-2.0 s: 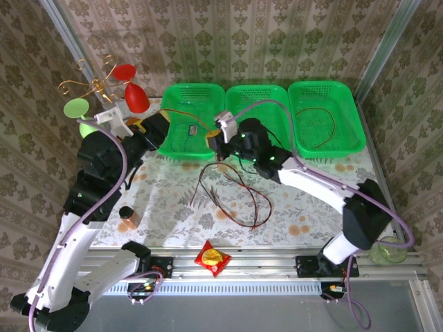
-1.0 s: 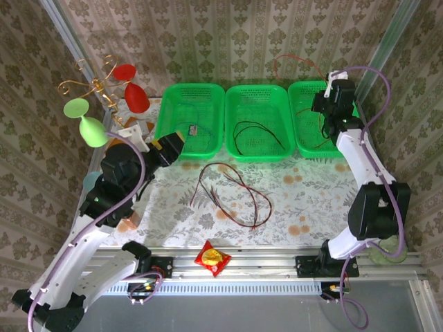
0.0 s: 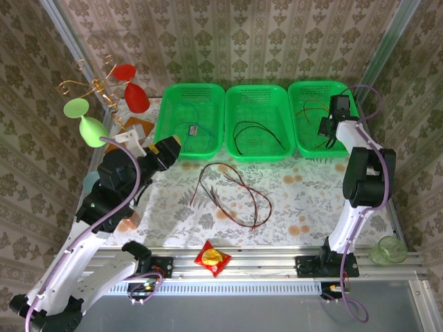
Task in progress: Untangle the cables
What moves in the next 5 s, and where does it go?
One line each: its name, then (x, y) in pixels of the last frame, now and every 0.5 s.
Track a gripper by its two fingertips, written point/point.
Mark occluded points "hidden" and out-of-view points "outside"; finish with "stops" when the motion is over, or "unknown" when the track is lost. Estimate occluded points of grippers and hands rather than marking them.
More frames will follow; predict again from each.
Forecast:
robot's left gripper: (163, 142)/(176, 138) (164, 144)/(177, 139) (165, 147)/(178, 142) (171, 169)/(184, 165) (177, 197)/(189, 196) (192, 197)/(202, 196) (198, 191)/(205, 191) (203, 186)/(209, 185) (203, 187)/(208, 187) (204, 187)/(204, 187) (205, 169)/(205, 169)
robot's right gripper: (332, 130)/(332, 130) (328, 138)/(329, 138) (327, 124)/(345, 130) (312, 124)/(333, 130) (271, 159)/(293, 159) (262, 176)/(284, 176) (263, 175)/(286, 174) (269, 173)/(291, 173) (272, 171)/(294, 172) stops

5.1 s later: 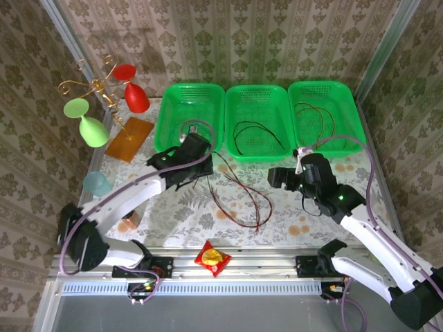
orange cable: (228, 179) (236, 173) (243, 172) (244, 172) (249, 172) (258, 168) (266, 159) (273, 150) (296, 146) (305, 150) (314, 164)
black cable: (230, 180) (238, 173) (242, 172) (243, 172) (245, 172) (238, 168) (222, 162) (206, 156) (181, 156) (167, 167) (142, 176)
orange cable: (244, 203) (244, 203) (244, 203) (244, 203) (244, 203) (243, 200) (242, 195) (240, 189) stops
black cable: (244, 203) (244, 203) (244, 203) (244, 203) (244, 203) (243, 200) (242, 194) (240, 189) stops
robot's left gripper: (206, 165)/(206, 165) (220, 149)/(220, 149) (231, 147)/(231, 147) (232, 148)/(232, 148) (232, 148)/(232, 148) (226, 139)/(226, 139) (188, 141)/(188, 141) (155, 150)/(155, 150) (119, 166)/(119, 166) (98, 181)/(98, 181) (88, 187)/(88, 187)
robot's right gripper: (272, 171)/(293, 171) (258, 172)/(272, 168) (249, 156)/(257, 162) (236, 153)/(240, 159) (237, 156)/(237, 156) (262, 144)/(263, 144) (295, 135)/(295, 135) (324, 135)/(325, 135) (356, 141)/(357, 141) (371, 149)/(372, 149) (384, 166)/(384, 166)

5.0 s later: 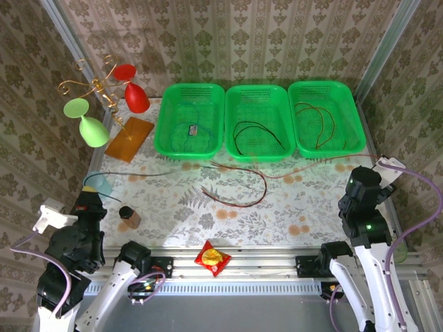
orange cable: (315, 165) (355, 171) (368, 151) (355, 117) (342, 122) (330, 127) (324, 124) stops
black cable: (140, 176) (130, 187) (158, 171) (163, 164) (166, 165) (169, 165) (170, 165) (169, 165) (168, 165) (196, 140) (232, 109)
robot's left gripper: (88, 188)/(88, 188) (90, 188)/(90, 188) (131, 166)/(131, 166) (137, 161)/(137, 161) (141, 162)/(141, 162) (144, 161)/(144, 161) (146, 160)/(146, 160) (146, 161)/(146, 161) (145, 162)/(145, 162) (153, 128)/(153, 128) (203, 89)/(203, 89)
robot's right gripper: (385, 167)/(386, 167) (381, 168)/(382, 169) (390, 138)/(390, 139) (386, 80)/(386, 80) (371, 59)/(372, 59) (340, 116)/(340, 116) (328, 132)/(328, 132) (323, 127)/(323, 127) (314, 135)/(329, 144) (324, 114)/(345, 129) (327, 130)/(348, 147)

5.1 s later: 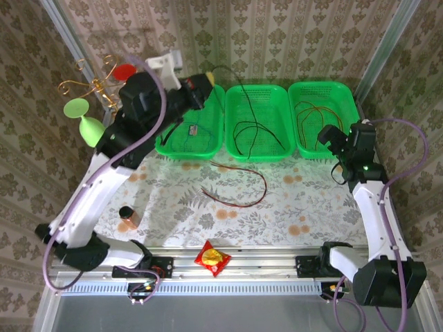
black cable: (239, 102) (255, 87) (266, 106) (266, 127) (260, 129) stops
robot's left gripper: (211, 77)/(211, 77) (245, 39)/(245, 39) (244, 94)/(244, 94) (236, 128)/(236, 128) (238, 121)/(238, 121) (243, 138)/(252, 140) (236, 101)/(253, 104) (188, 160)/(204, 159) (171, 198)/(184, 194) (173, 202)/(185, 197) (173, 203)/(185, 198)
robot's right gripper: (328, 131)/(348, 148) (329, 136)/(350, 152) (332, 138)/(354, 154) (330, 141)/(353, 156) (329, 141)/(350, 157) (327, 141)/(349, 157) (313, 157)/(335, 170) (265, 178)/(283, 174) (237, 197)/(247, 188) (230, 201)/(233, 197) (227, 208)/(231, 203)

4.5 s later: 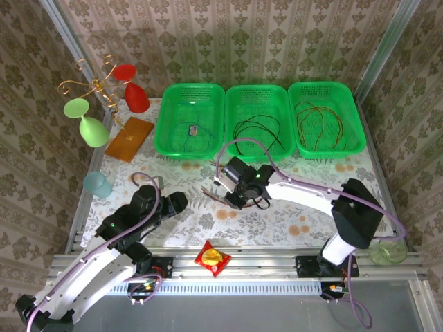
black cable: (239, 186) (239, 186) (239, 186) (239, 186) (239, 185) (239, 185) (239, 185) (240, 186) (245, 186) (245, 181) (243, 176)
robot's left gripper: (173, 202)/(185, 197) (173, 203)/(185, 198) (172, 204)/(184, 199) (171, 206)/(182, 201) (170, 206)/(182, 201) (170, 206)/(182, 201) (170, 206)/(182, 201) (170, 206)/(182, 201) (173, 202)/(185, 197) (204, 182)/(212, 179) (225, 171)/(230, 170)
robot's right gripper: (230, 201)/(233, 197) (227, 208)/(231, 203) (226, 211)/(231, 205) (225, 211)/(229, 205) (224, 210)/(228, 204) (221, 204)/(226, 199) (223, 205)/(227, 200) (225, 203)/(228, 199) (229, 200)/(230, 199) (232, 186)/(232, 186) (238, 173)/(238, 172)

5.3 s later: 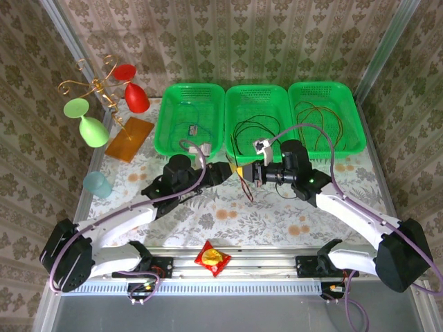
orange cable: (242, 178) (240, 178) (238, 175) (235, 173) (232, 173) (230, 174) (230, 174) (229, 174) (229, 170) stops
black cable: (242, 174) (241, 174) (242, 174) (241, 174) (238, 174) (235, 174) (234, 174) (232, 174) stops
robot's left gripper: (232, 168)/(235, 167) (236, 165)/(238, 165) (235, 163)/(235, 163) (230, 159)/(230, 159) (227, 160)/(227, 160) (226, 161)/(226, 161) (226, 161)/(226, 161) (225, 161)/(225, 161) (211, 158)/(215, 155) (211, 160)/(214, 156) (224, 150)/(224, 145)
robot's right gripper: (238, 169)/(239, 169) (237, 170)/(238, 170) (239, 169)/(241, 168) (243, 167)/(243, 166) (248, 168)/(254, 165) (237, 169)/(241, 166) (228, 171)/(232, 168) (226, 175)/(226, 174) (227, 173)/(227, 173) (226, 166)/(226, 166) (226, 167)/(226, 167)

